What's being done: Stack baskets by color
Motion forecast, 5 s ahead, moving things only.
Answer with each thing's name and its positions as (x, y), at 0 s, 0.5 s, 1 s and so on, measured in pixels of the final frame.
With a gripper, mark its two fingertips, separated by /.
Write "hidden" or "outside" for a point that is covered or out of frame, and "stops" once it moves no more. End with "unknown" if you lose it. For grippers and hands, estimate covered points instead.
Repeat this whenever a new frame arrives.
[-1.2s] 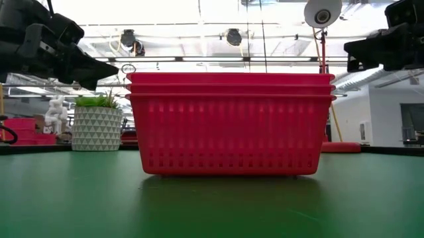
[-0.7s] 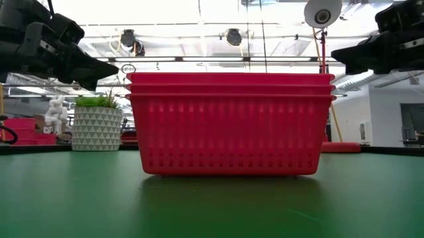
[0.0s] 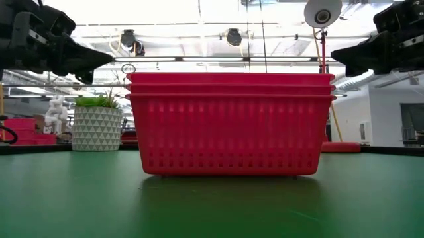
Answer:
robot's left gripper: (111, 58)/(111, 58) (103, 52)/(103, 52) (101, 57)/(101, 57) stops

